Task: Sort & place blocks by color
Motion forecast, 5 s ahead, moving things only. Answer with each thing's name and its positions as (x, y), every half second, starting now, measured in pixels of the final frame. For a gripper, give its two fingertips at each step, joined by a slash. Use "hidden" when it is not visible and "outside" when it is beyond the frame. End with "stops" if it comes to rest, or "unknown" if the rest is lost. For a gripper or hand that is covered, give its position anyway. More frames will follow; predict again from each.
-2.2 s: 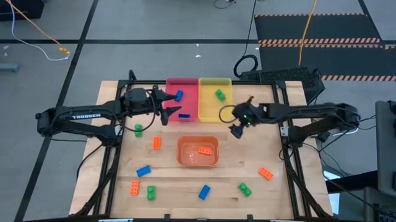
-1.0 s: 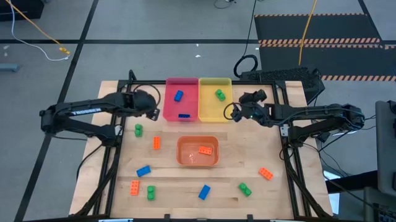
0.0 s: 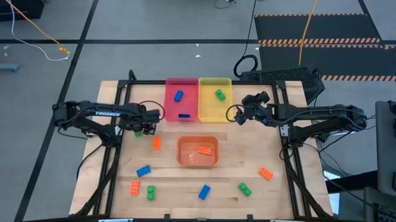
green block: (139, 130) (140, 131) (157, 111) (195, 93) (206, 96) (209, 102) (207, 107) stops
robot's left gripper: (134, 129)/(144, 132) (140, 129)/(145, 131) (156, 111)/(160, 114) (195, 92)/(197, 97) (208, 96)/(210, 101) (208, 96)/(211, 102) (204, 90)/(209, 99) (191, 104)/(194, 113) (182, 113)/(186, 121) (157, 127)/(163, 132) (151, 131)/(158, 136)
robot's right gripper: (237, 106)/(247, 97) (237, 106)/(247, 96) (236, 105)/(247, 96) (236, 105)/(246, 96) (238, 105)/(248, 96) (238, 104)/(248, 95) (238, 105)/(248, 96) (231, 108)/(240, 99) (232, 121)/(239, 111) (235, 114)/(244, 105) (236, 112)/(245, 102)

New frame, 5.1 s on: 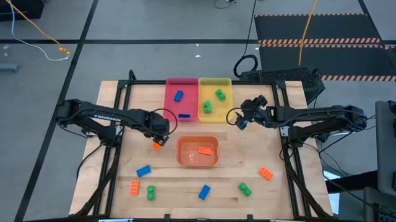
orange block: (157, 143) (157, 143) (157, 144) (157, 144) (157, 146) (155, 147) (155, 147) (156, 144) (157, 142) (168, 140) (188, 142)
robot's left gripper: (151, 132)/(158, 137) (152, 138)/(159, 143) (151, 138)/(159, 142) (153, 140)/(165, 146) (140, 139)/(153, 147) (149, 138)/(163, 145) (147, 141)/(160, 149) (149, 143)/(160, 151) (150, 146)/(154, 149) (178, 134)/(181, 139) (186, 138)/(188, 145)

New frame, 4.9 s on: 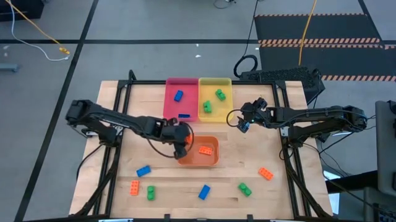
orange block: (188, 139) (190, 151) stops
robot's left gripper: (186, 137)/(188, 143) (190, 136)/(192, 146) (191, 120)/(194, 132) (177, 123)/(180, 132) (156, 149)/(158, 156) (144, 163)/(147, 170) (143, 162)/(146, 169) (140, 164)/(146, 176) (141, 164)/(146, 175) (148, 159)/(150, 163) (172, 112)/(175, 116)
robot's right gripper: (238, 116)/(246, 106) (237, 117)/(245, 107) (236, 129)/(242, 119) (235, 134)/(239, 124) (230, 123)/(236, 113) (230, 122)/(235, 112) (230, 126)/(235, 115) stops

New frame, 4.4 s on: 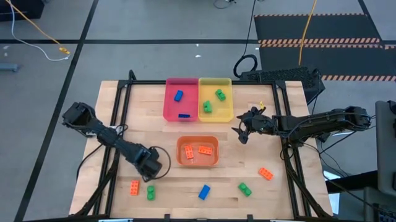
robot's left gripper: (144, 163)/(146, 167) (166, 121)/(169, 125) (172, 90)/(176, 94) (175, 92)/(184, 100) (176, 95)/(182, 104) (189, 107)/(194, 116) (183, 111)/(187, 120) (184, 115)/(187, 125) (181, 119)/(183, 129) stops
robot's right gripper: (231, 127)/(236, 117) (231, 128)/(236, 118) (232, 124)/(237, 115) (233, 122)/(238, 113) (234, 123)/(239, 114) (233, 125)/(238, 115) (240, 136)/(244, 124) (261, 166)/(266, 155) (263, 175)/(270, 165) (263, 178)/(270, 169) (268, 174)/(271, 170)

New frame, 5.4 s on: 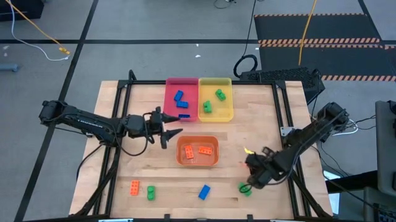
orange block: (251, 167) (224, 159) (207, 155) (206, 159) stops
robot's right gripper: (252, 169)/(254, 164) (215, 157)/(216, 151) (208, 157)/(208, 152) (205, 160)/(207, 149) (213, 158)/(214, 148) (240, 180)/(245, 173) (244, 188)/(250, 182) (243, 191)/(249, 184) (245, 188)/(249, 183) (245, 175)/(248, 170) (224, 132)/(226, 128)

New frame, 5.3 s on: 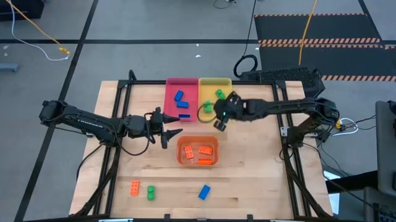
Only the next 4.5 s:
robot's left gripper: (180, 119)/(183, 129) (180, 119)/(183, 129) (180, 119)/(183, 129) (180, 120)/(182, 130) (179, 119)/(182, 128) (176, 122)/(180, 130) (176, 125)/(179, 132) stops
robot's right gripper: (217, 112)/(219, 108) (216, 103)/(219, 98) (216, 105)/(221, 98) (214, 113)/(218, 103) (219, 160)/(217, 148) (212, 182)/(207, 172) (207, 190)/(201, 181) (206, 195)/(199, 185) (211, 200)/(203, 191) (212, 201)/(205, 191)

